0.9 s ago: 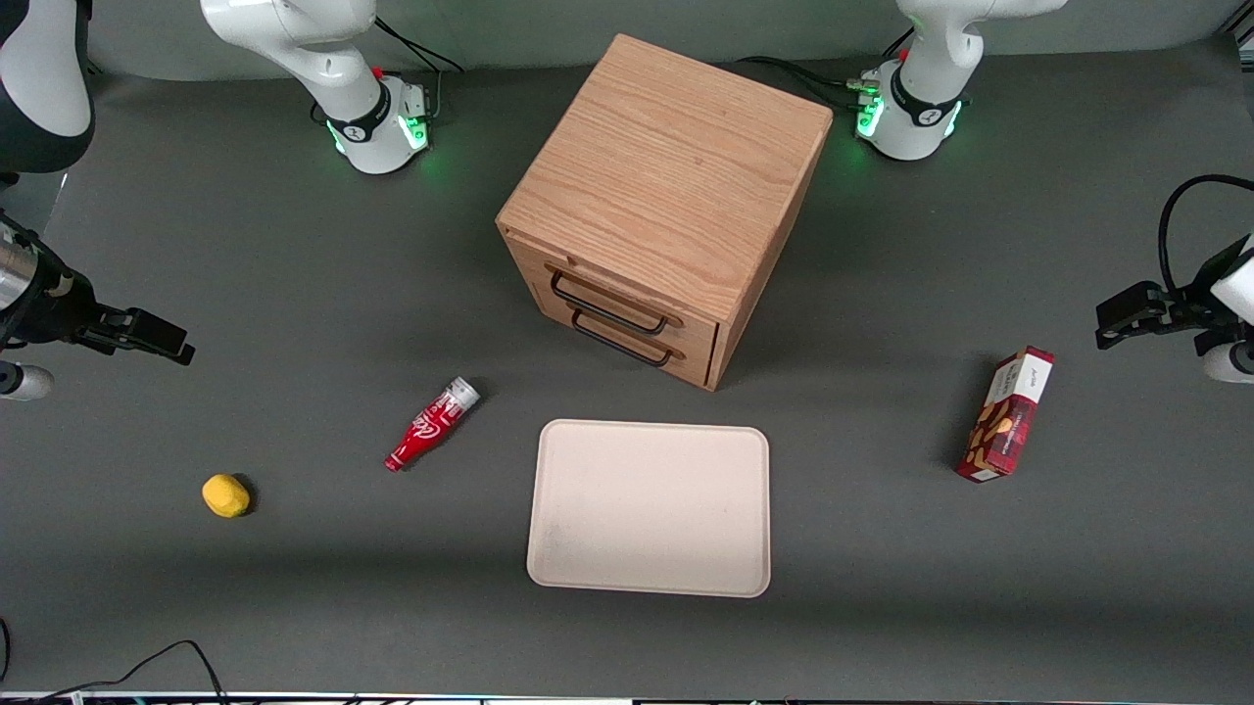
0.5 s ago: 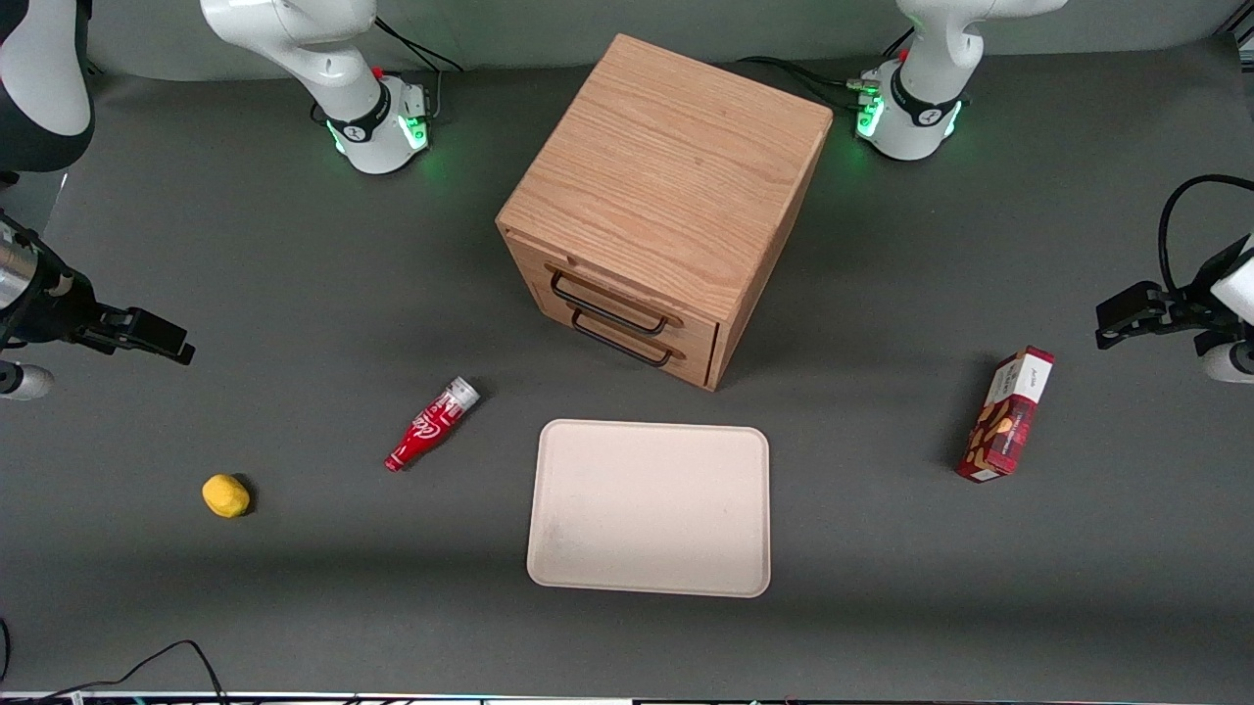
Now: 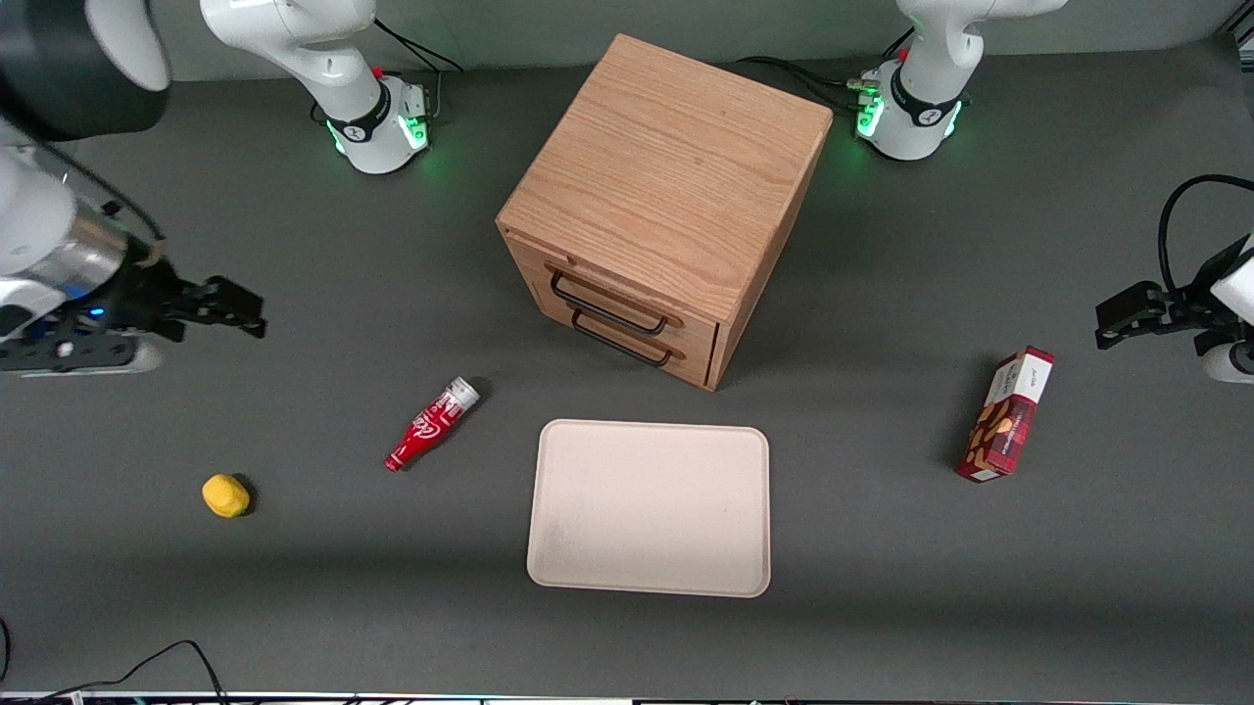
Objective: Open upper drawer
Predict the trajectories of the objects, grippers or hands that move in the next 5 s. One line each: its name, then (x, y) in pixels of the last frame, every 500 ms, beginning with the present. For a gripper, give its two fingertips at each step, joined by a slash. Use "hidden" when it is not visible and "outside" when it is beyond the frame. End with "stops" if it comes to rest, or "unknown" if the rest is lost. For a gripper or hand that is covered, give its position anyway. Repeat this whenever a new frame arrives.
wooden upper drawer with black handle: (652, 225) (652, 225) (652, 225) (652, 225) (652, 225) (652, 225) (652, 225) (643, 243) (613, 297) (591, 337) (578, 363)
gripper: (188, 334)/(262, 331) (354, 300)/(427, 274) (472, 310)/(526, 264) (527, 340)/(568, 284) (564, 352)/(596, 294) (580, 362)/(609, 304) (583, 371)/(610, 314) (566, 394)/(594, 337) (513, 449)/(545, 391) (486, 489)/(524, 432) (455, 531)/(501, 474)

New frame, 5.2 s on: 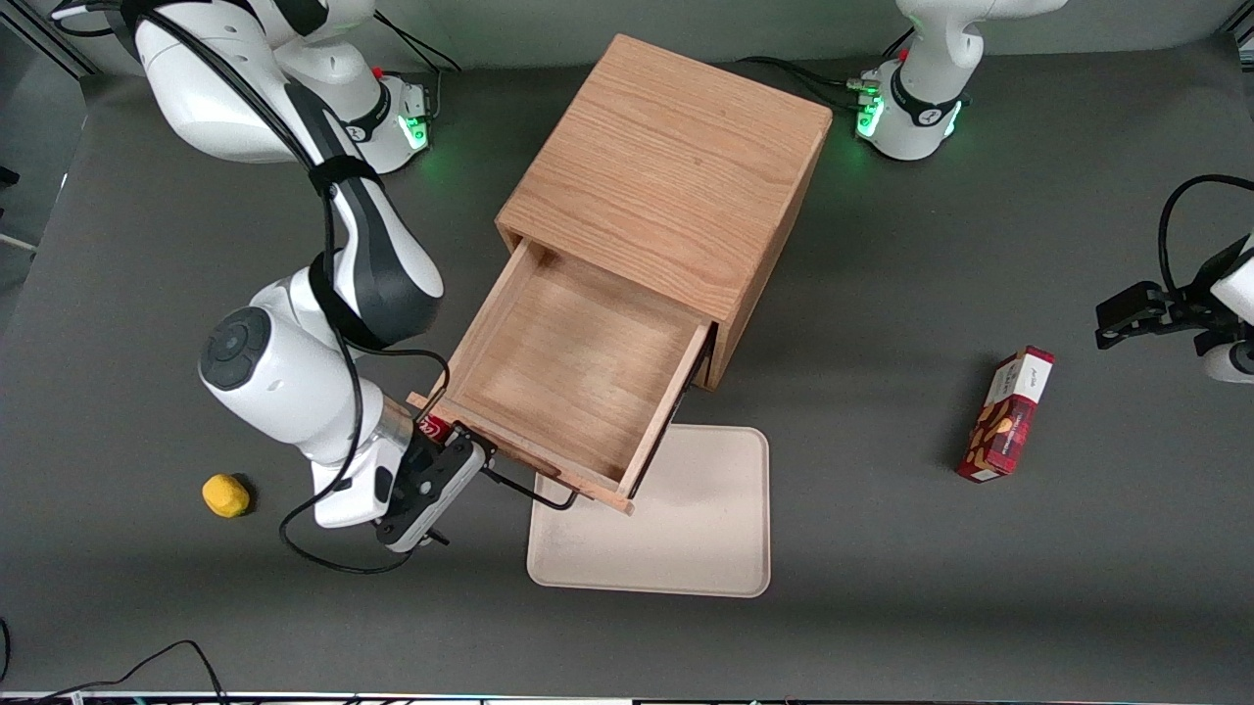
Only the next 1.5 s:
gripper: (447, 537)/(495, 481) (406, 518)/(467, 464) (252, 432)/(327, 399) (198, 356)/(264, 355)

